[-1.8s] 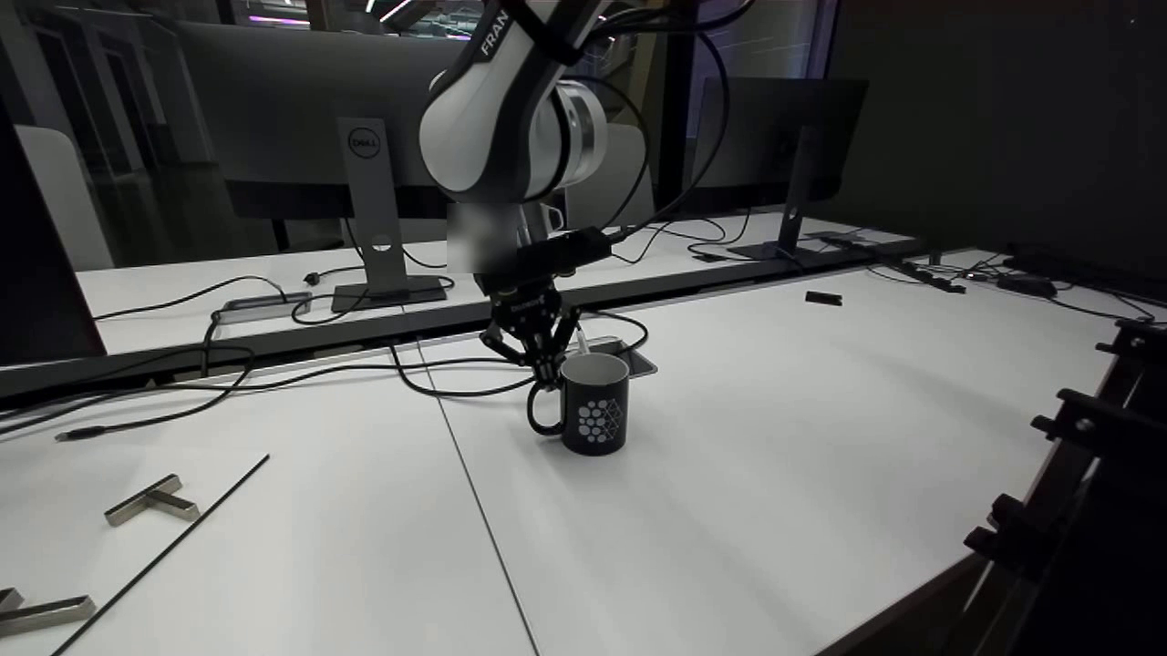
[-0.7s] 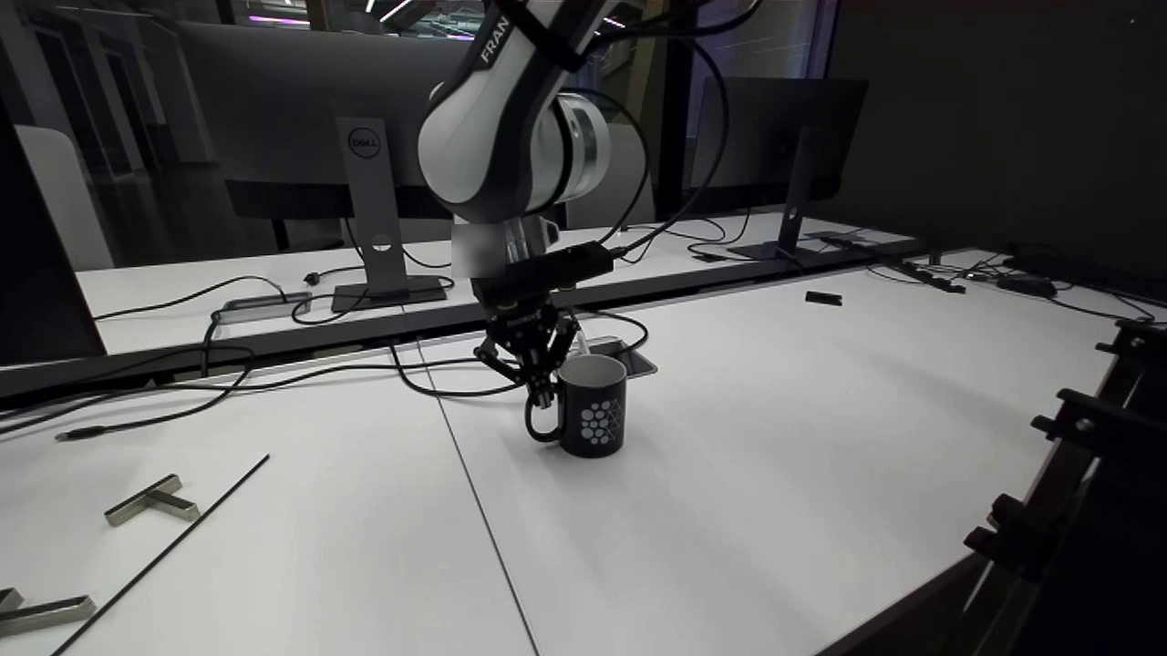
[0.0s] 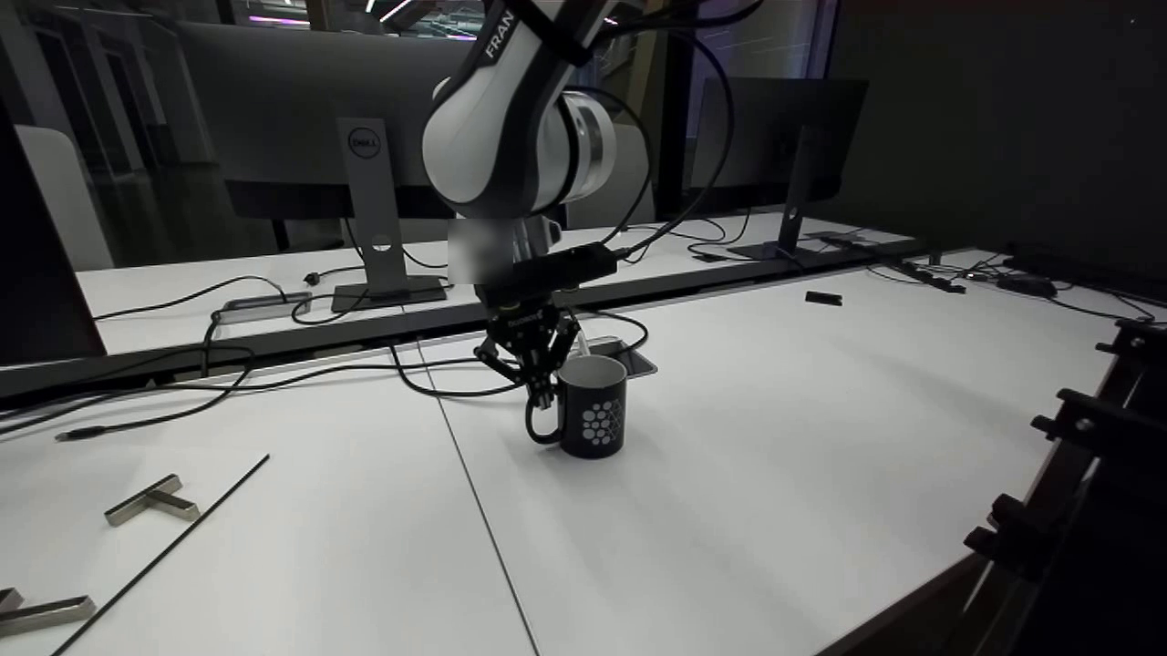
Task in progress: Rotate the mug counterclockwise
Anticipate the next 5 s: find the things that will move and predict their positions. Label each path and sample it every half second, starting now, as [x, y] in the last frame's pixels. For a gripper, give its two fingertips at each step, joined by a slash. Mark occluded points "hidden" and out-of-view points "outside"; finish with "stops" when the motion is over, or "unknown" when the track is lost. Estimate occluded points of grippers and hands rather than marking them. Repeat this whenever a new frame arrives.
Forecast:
black patterned mug: [587, 406] [586, 409] [588, 410] [591, 411] [598, 412] [618, 412] [625, 412] [633, 411] [641, 410] stops
gripper: [546, 405]/[545, 405] [544, 405]/[543, 405] [550, 406]/[549, 406] [556, 414]/[555, 415] [550, 427]/[549, 428] [566, 441]/[566, 441] [575, 440]/[574, 440] [583, 447]/[583, 447] [593, 460]/[592, 461] [604, 465]/[604, 465] [610, 455]/[609, 455]

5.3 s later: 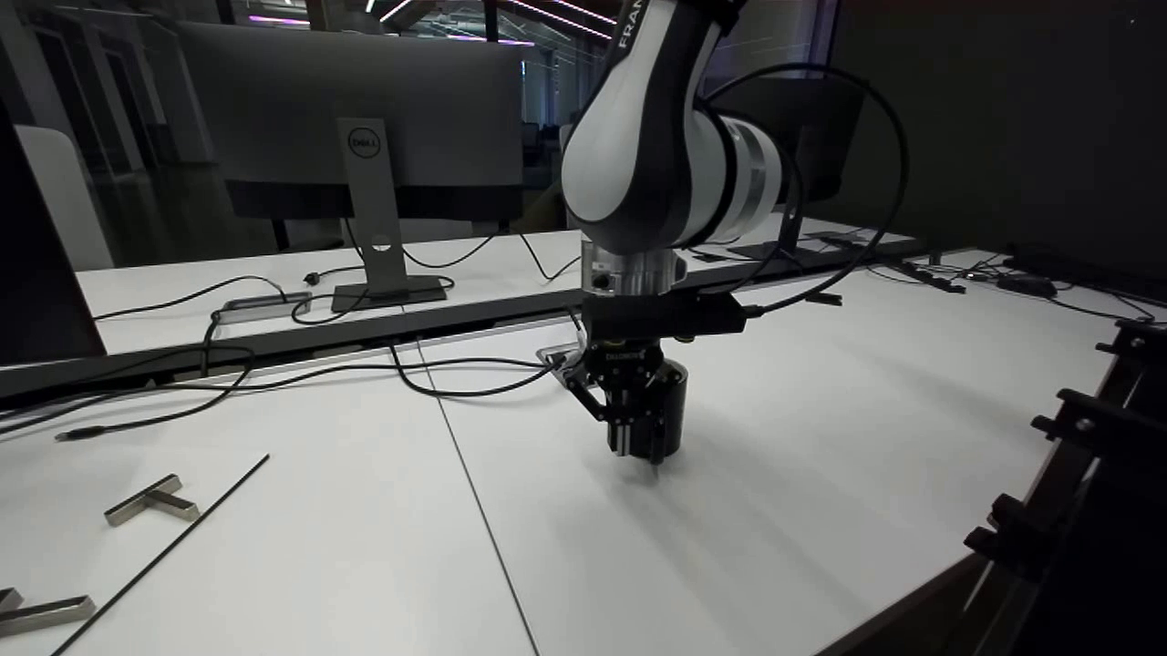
black patterned mug: [651, 410] [651, 412] [652, 413] [657, 415] [664, 417] [670, 418] [675, 419] stops
gripper: [621, 452]/[620, 452] [633, 454]/[633, 454] [645, 450]/[644, 451] [667, 445]/[667, 445] [682, 443]/[681, 443] [705, 445]/[705, 445] [718, 444]/[717, 444] [720, 436]/[719, 436] [725, 431]/[724, 431] stops

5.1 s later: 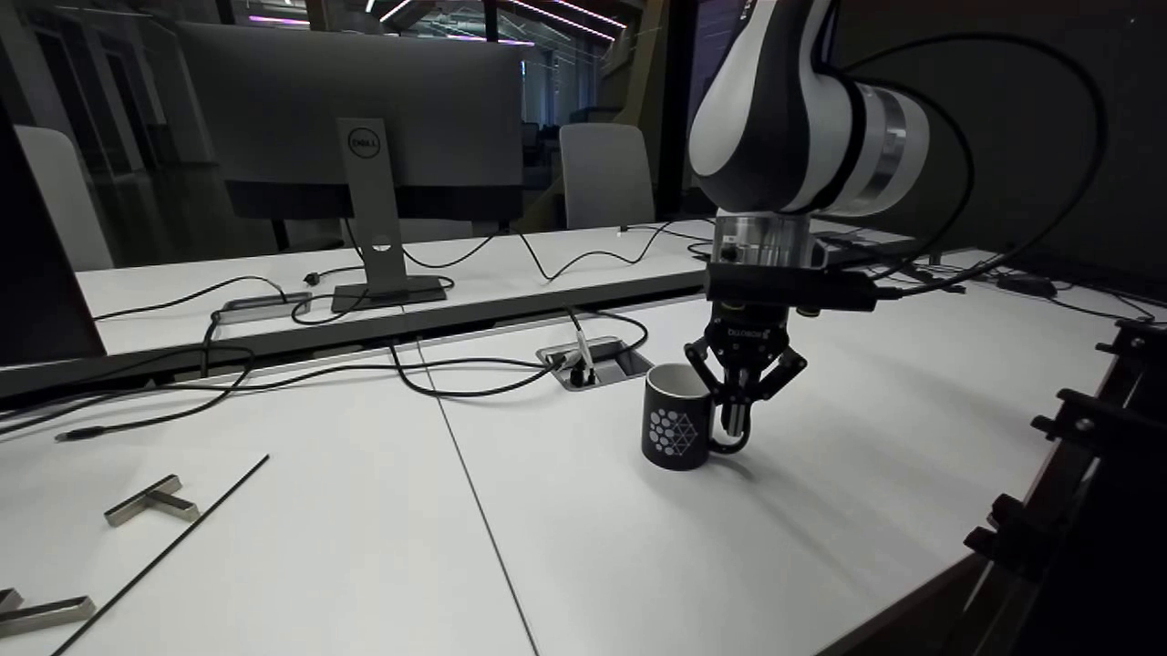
black patterned mug: [682, 417] [685, 416] [690, 414] [689, 412] [686, 409] [680, 406] [674, 405] [672, 405] [671, 405] [669, 405] [655, 408]
gripper: [733, 434]/[732, 433] [739, 425]/[738, 425] [737, 418]/[736, 418] [737, 406]/[736, 406] [733, 396]/[732, 396] [723, 381]/[722, 381] [711, 372]/[711, 372] [709, 370]/[709, 370] [709, 370]/[708, 370] [710, 371]/[707, 370] [729, 372]/[686, 367]

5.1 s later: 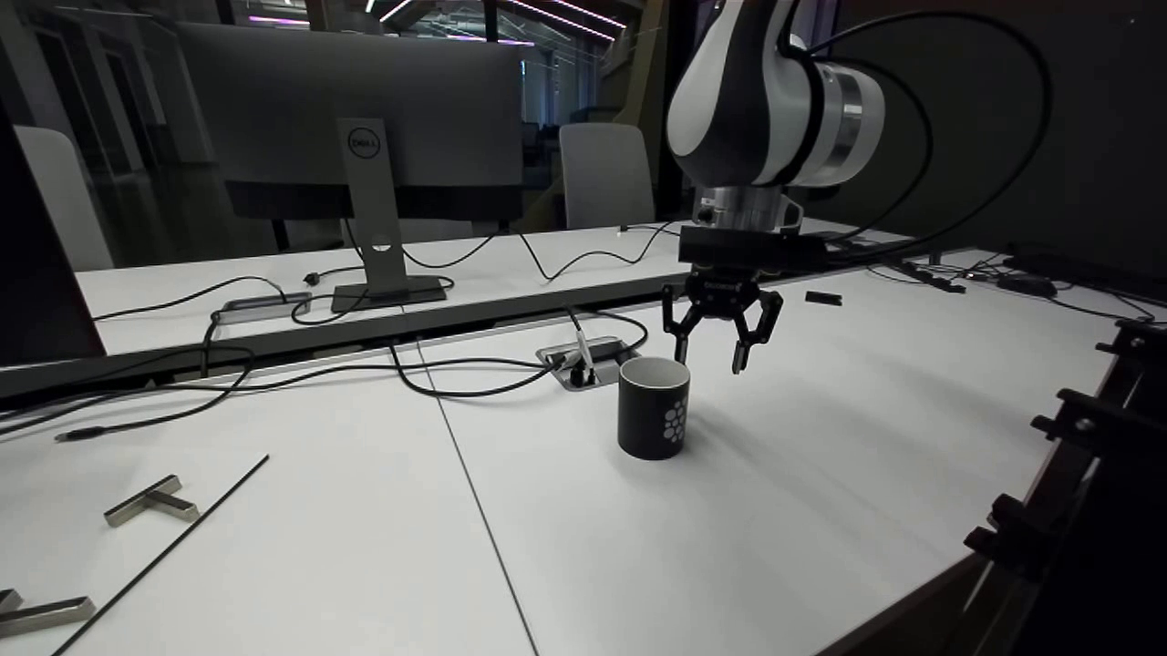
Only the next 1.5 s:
gripper: [732, 371]/[684, 366] [742, 367]/[672, 359] [729, 362]/[660, 353] [695, 347]/[628, 343]

